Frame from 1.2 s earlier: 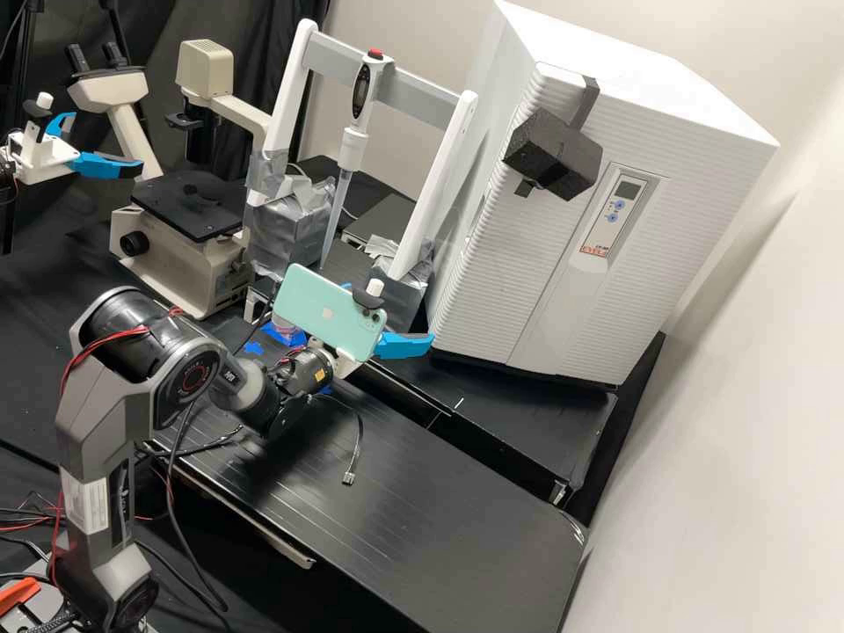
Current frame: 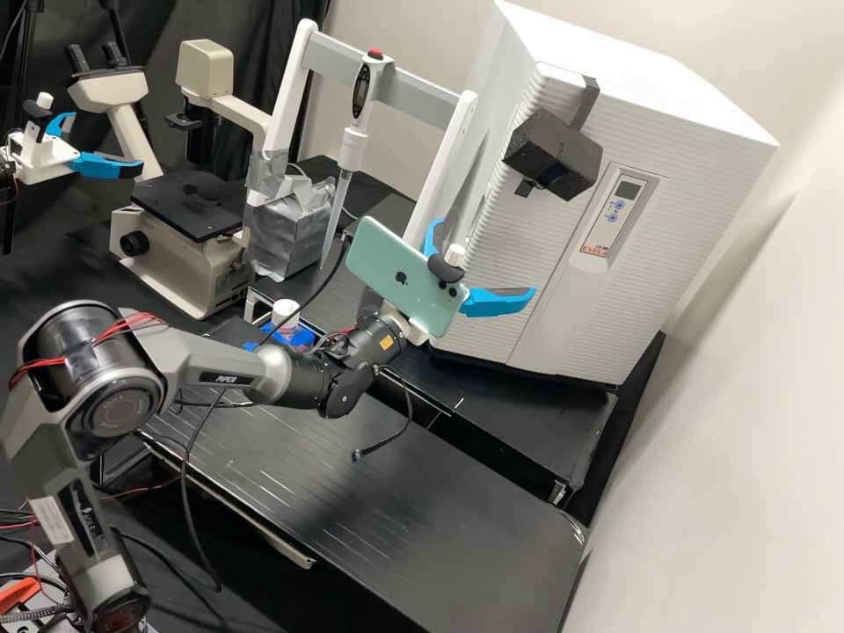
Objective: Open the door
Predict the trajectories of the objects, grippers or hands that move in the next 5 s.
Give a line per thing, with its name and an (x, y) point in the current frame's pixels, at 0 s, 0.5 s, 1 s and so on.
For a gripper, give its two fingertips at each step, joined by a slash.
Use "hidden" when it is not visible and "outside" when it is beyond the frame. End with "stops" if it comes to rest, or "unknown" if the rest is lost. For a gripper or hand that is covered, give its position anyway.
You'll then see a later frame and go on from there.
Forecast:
right gripper with blue fingers: (443, 220)/(535, 290) (462, 216)/(548, 282) (475, 210)/(549, 268) (480, 208)/(552, 267) (468, 207)/(550, 271) (463, 205)/(551, 272) (475, 207)/(554, 271) (481, 209)/(548, 262) (484, 210)/(536, 248) (486, 213)/(525, 238) (488, 222)/(522, 243)

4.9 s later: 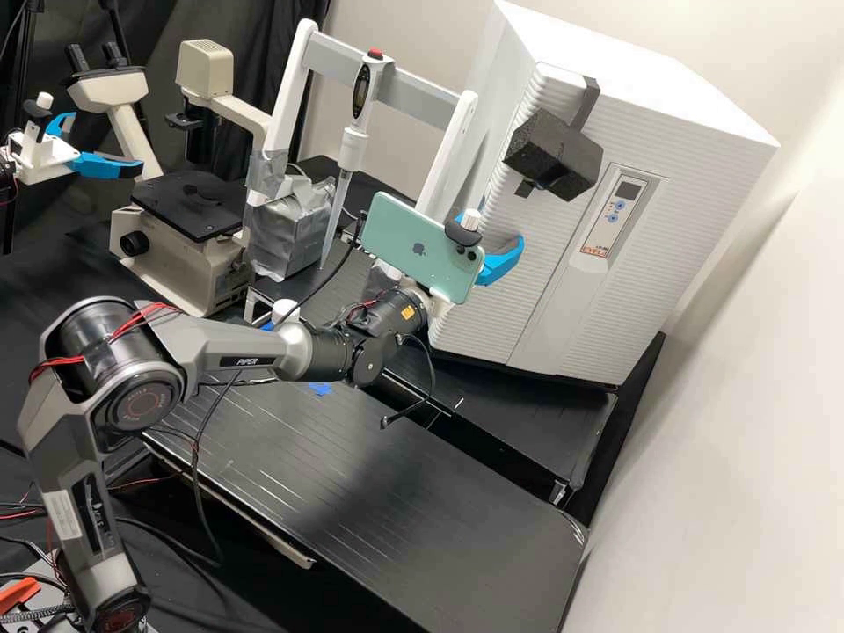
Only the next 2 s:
white ribbed incubator door: (592, 229) (600, 239) (609, 248) (616, 256) (629, 272)
right gripper with blue fingers: (485, 215)/(522, 236) (496, 243)/(523, 261) (507, 271)/(523, 287) (496, 303)/(513, 327) (346, 214)/(392, 245)

